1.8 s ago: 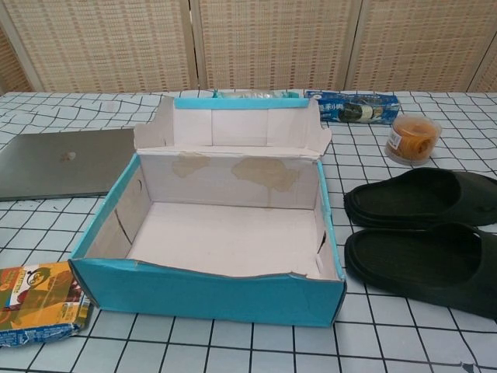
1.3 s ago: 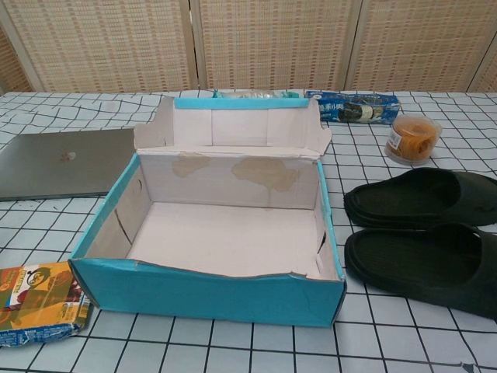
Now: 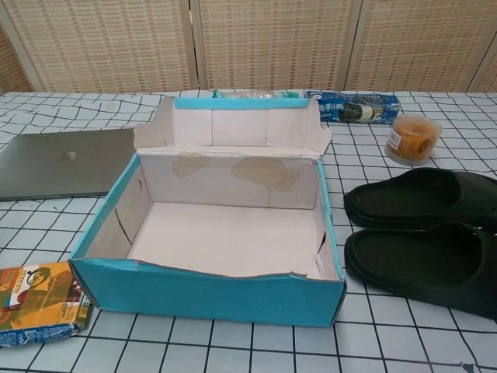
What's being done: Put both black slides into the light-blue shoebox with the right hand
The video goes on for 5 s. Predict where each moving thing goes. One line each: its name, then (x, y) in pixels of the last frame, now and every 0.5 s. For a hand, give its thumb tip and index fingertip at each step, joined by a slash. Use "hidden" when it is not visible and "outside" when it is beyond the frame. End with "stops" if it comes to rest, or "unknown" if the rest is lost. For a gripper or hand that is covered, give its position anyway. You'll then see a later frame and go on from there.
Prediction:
black slide sandal: (450, 271) (449, 268) (452, 245) (403, 189) (304, 147) (184, 207) (204, 234) (232, 251) (236, 249) (230, 247) (230, 247)
light-blue shoebox: (220, 218) (220, 218) (220, 218) (220, 218) (220, 218) (219, 219) (219, 220) (237, 222) (239, 220) (234, 218) (234, 218)
right robot hand: outside outside outside outside (369, 188)/(332, 91) (229, 229)/(209, 156) (245, 258)/(223, 192) (271, 277)/(249, 213) (282, 250)/(255, 170) (309, 208)/(274, 117) (440, 207)/(373, 124)

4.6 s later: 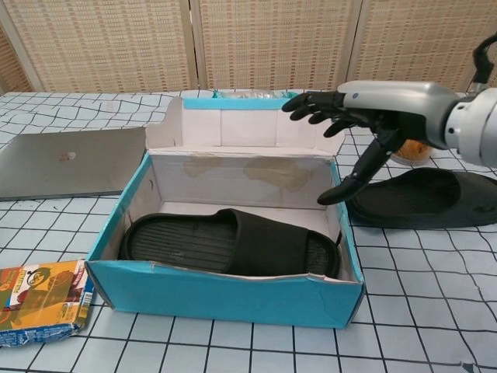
black slide sandal: (230, 247) (230, 247) (230, 247) (230, 247) (230, 247) (230, 247) (230, 247) (230, 247) (232, 248) (246, 259) (236, 253)
black slide sandal: (435, 200) (435, 200) (435, 200) (435, 200) (442, 186) (459, 122) (357, 88) (254, 108) (240, 157) (259, 186) (243, 168)
light-blue shoebox: (234, 218) (234, 218) (234, 218) (234, 218) (234, 218) (234, 218) (234, 218) (234, 218) (236, 218) (251, 221) (238, 218)
right robot hand: (318, 200)/(282, 109) (471, 208)/(396, 128) (471, 219)/(412, 148) (445, 220)/(403, 153) (447, 203)/(426, 158) (478, 145)/(463, 89) (368, 122)/(353, 48) (268, 144)/(257, 67) (249, 191)/(239, 120) (258, 216)/(250, 154) (236, 196)/(234, 138)

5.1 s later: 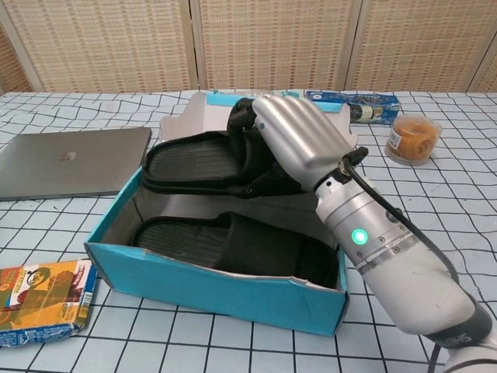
black slide sandal: (235, 252) (220, 251) (240, 250) (254, 246) (258, 241) stops
black slide sandal: (240, 164) (229, 176) (247, 197) (260, 188) (299, 171) (289, 176) (272, 181) (265, 177) (268, 182) (269, 186) (269, 188)
light-blue shoebox: (235, 217) (221, 216) (234, 217) (249, 208) (255, 204) stops
right robot hand: (231, 192)/(231, 135) (211, 208)/(207, 152) (225, 234)/(220, 177) (239, 218)/(218, 129) (285, 191)/(264, 93) (281, 208)/(262, 113) (262, 212)/(249, 118) (253, 209)/(236, 102) (269, 212)/(244, 105) (318, 181)/(298, 109) (349, 174)/(344, 153)

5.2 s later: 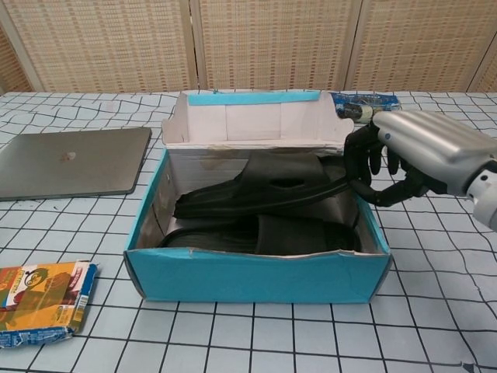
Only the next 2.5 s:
black slide sandal: (259, 242) (262, 244) (269, 247) stops
black slide sandal: (268, 189) (261, 192) stops
light-blue shoebox: (258, 204) (261, 205) stops
right robot hand: (352, 183)/(353, 182) (349, 201)/(348, 197) (353, 215)/(350, 209) (351, 203)/(345, 186) (358, 200)/(329, 124) (470, 201)/(442, 122)

